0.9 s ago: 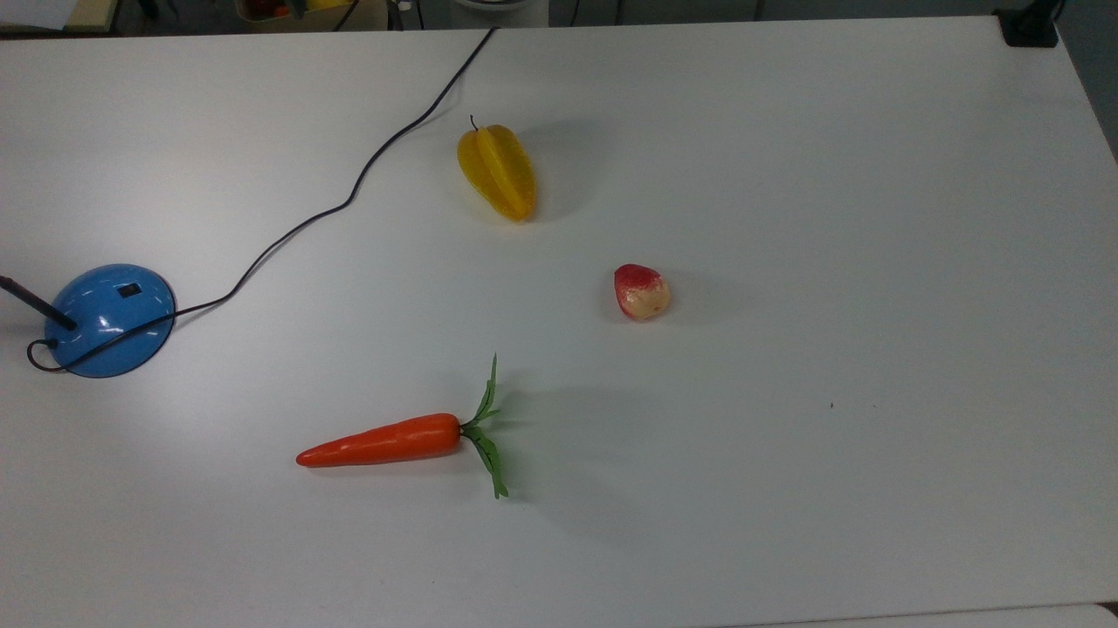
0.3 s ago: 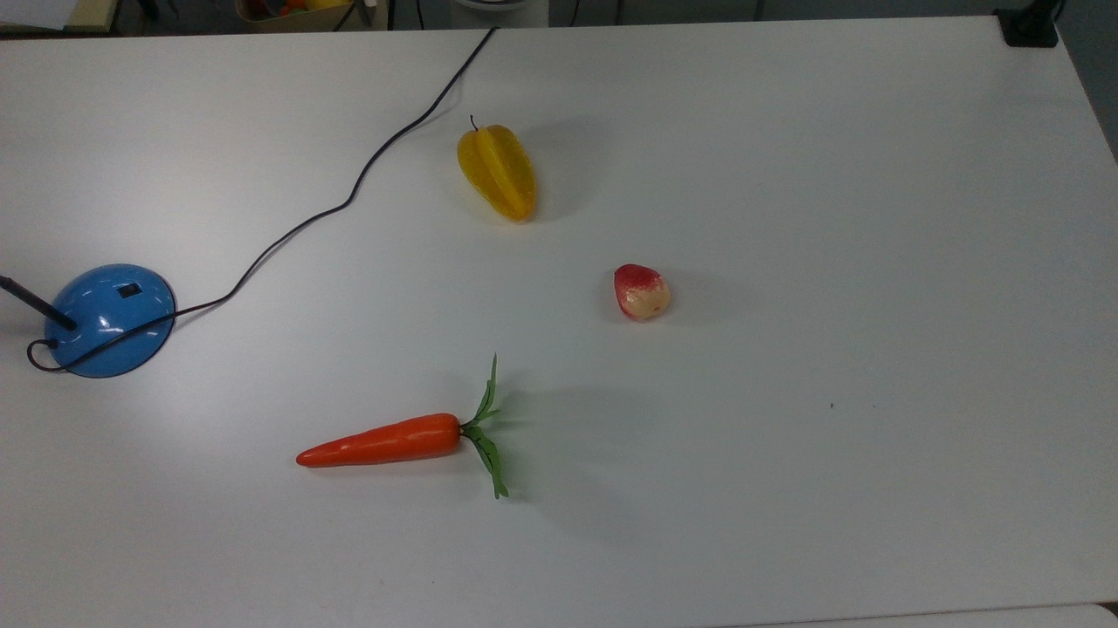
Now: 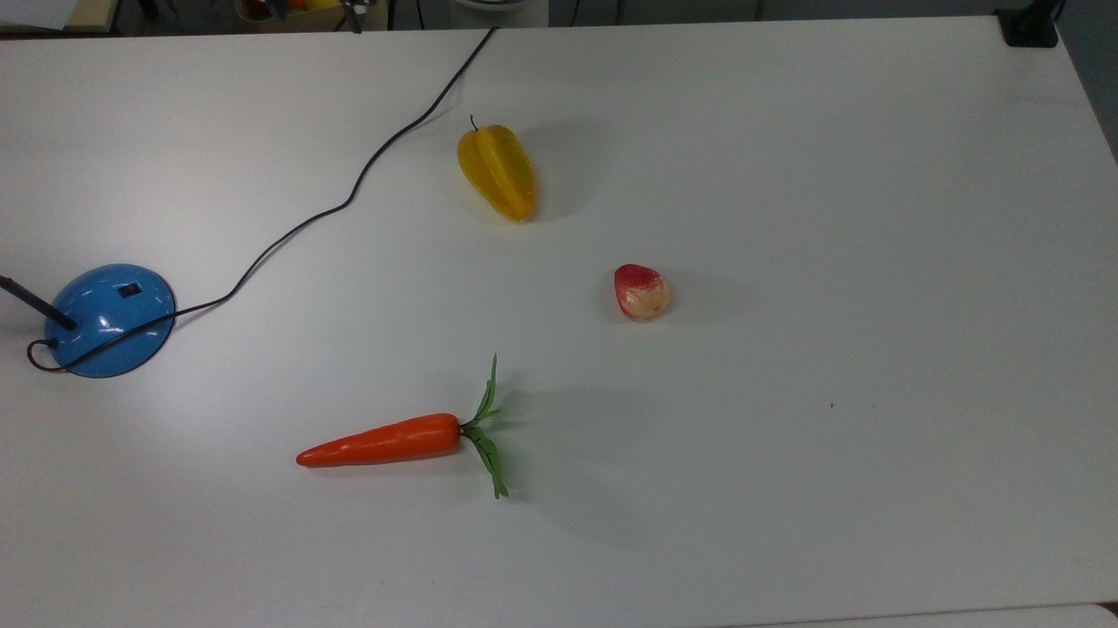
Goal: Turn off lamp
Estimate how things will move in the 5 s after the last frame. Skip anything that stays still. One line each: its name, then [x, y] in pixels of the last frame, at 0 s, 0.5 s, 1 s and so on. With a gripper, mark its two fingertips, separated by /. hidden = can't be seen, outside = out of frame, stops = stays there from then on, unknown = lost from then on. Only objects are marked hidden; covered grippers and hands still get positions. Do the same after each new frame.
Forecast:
gripper: [283, 15]/[356, 24] [306, 54]/[313, 56] [212, 123]/[212, 123] [108, 188]/[108, 189] [92, 237]/[93, 238] [103, 259]/[103, 260] [107, 273]/[107, 273] [111, 279]/[111, 279] [110, 288]/[111, 288] [115, 292]/[116, 292] [124, 296]/[124, 296]

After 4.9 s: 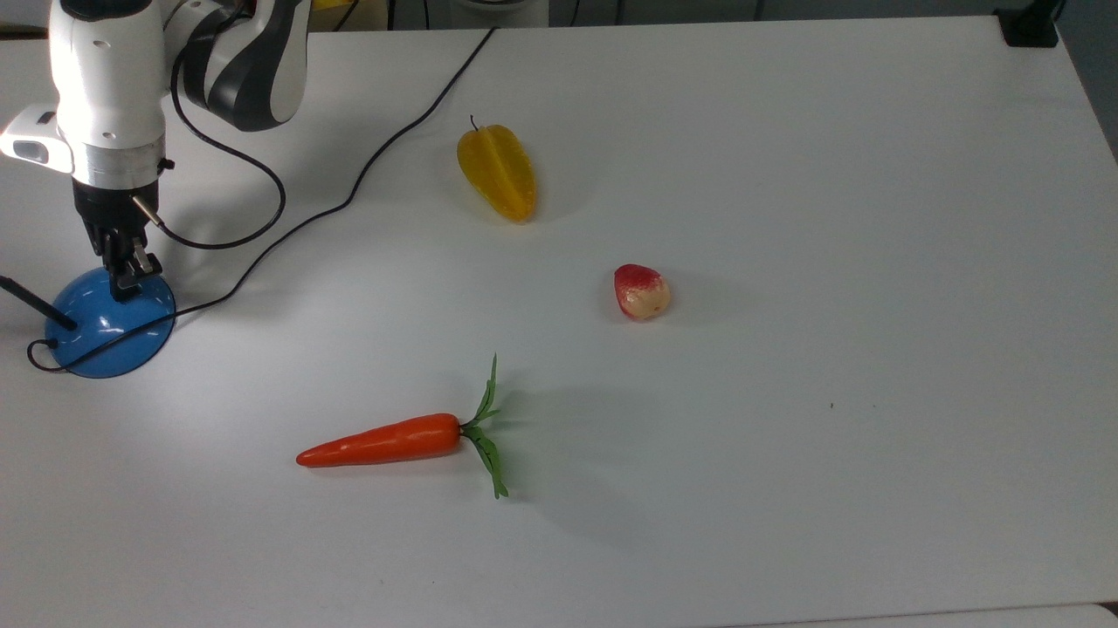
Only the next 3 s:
gripper: [123, 295]/[123, 296] [127, 294]/[128, 294] [149, 282]/[150, 283] [152, 280]/[152, 280] [186, 240]/[187, 241] [336, 145]/[343, 147] [364, 23]/[415, 23]

